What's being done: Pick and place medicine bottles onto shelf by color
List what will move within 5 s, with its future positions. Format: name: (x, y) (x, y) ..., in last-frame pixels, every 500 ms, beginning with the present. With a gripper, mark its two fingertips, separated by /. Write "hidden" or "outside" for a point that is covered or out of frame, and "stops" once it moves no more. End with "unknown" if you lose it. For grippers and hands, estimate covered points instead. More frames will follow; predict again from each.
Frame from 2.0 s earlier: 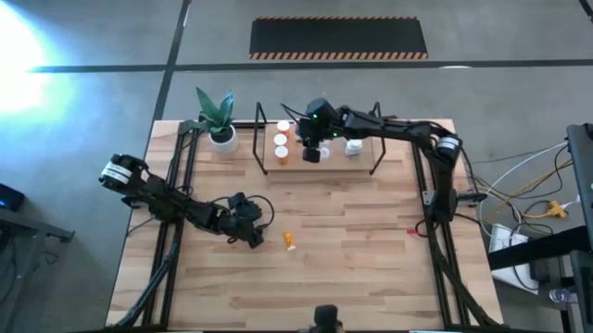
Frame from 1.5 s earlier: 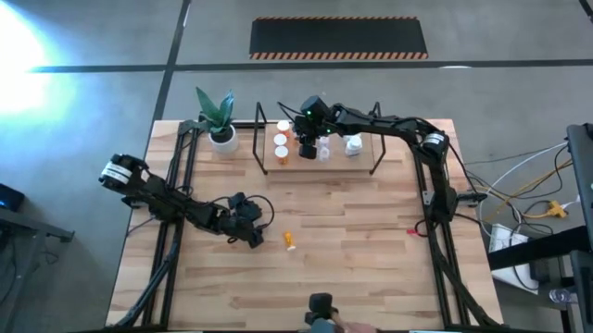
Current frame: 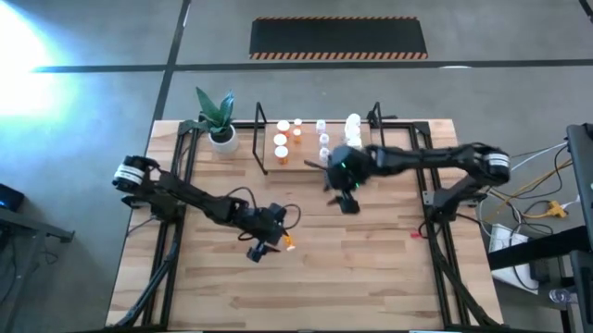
small orange bottle with white cap: (289, 240) (290, 244) (292, 237) (299, 224) (301, 221) (301, 223) (302, 226) hidden hidden hidden (297, 145)
robot's left gripper: (289, 236)/(282, 250) (292, 241)/(287, 249) (292, 235)/(291, 238) (302, 219)/(302, 224) (303, 218)/(303, 223) (303, 219)/(303, 224) (298, 215)/(298, 228) (277, 202)/(281, 216) stops
robot's right gripper: (326, 200)/(323, 189) (336, 214)/(335, 201) (329, 238)/(328, 225) (306, 235)/(307, 222) (306, 226)/(307, 216) (305, 226)/(306, 219) (307, 228)/(308, 221) (307, 187)/(309, 181) (301, 156)/(303, 151) (298, 150)/(300, 145) (298, 144)/(301, 138)

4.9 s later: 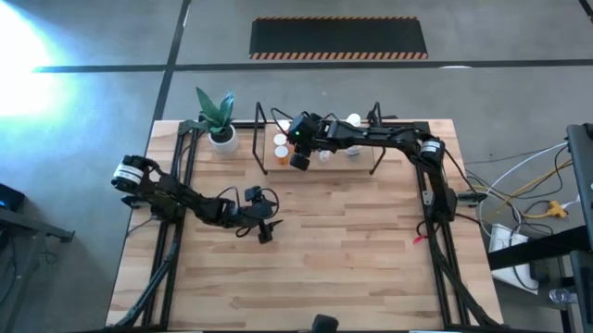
robot's left gripper: (279, 205)/(283, 219) (280, 205)/(284, 219) (280, 205)/(284, 219) (287, 202)/(291, 216) (292, 194)/(295, 207) (263, 178)/(263, 179) (242, 168)/(242, 168) (230, 171)/(230, 171) (235, 184)/(235, 184) (240, 189)/(240, 189) (241, 191)/(241, 191)
robot's right gripper: (298, 144)/(301, 139) (298, 145)/(302, 136) (323, 164)/(325, 158) (361, 191)/(361, 191) (375, 196)/(375, 196) (375, 205)/(375, 205) (375, 204)/(375, 204) (373, 200)/(373, 200) (373, 199)/(373, 199) (372, 191)/(372, 191) (372, 191)/(372, 191)

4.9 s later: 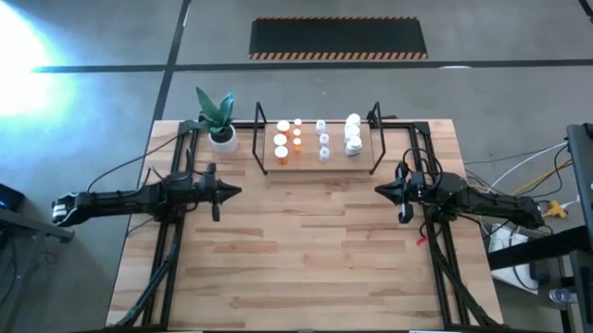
robot's left gripper: (241, 191)/(241, 191) (241, 192)/(241, 192) (241, 193)/(241, 193) (240, 196)/(240, 196) (234, 202)/(234, 202) (234, 194)/(234, 194) stops

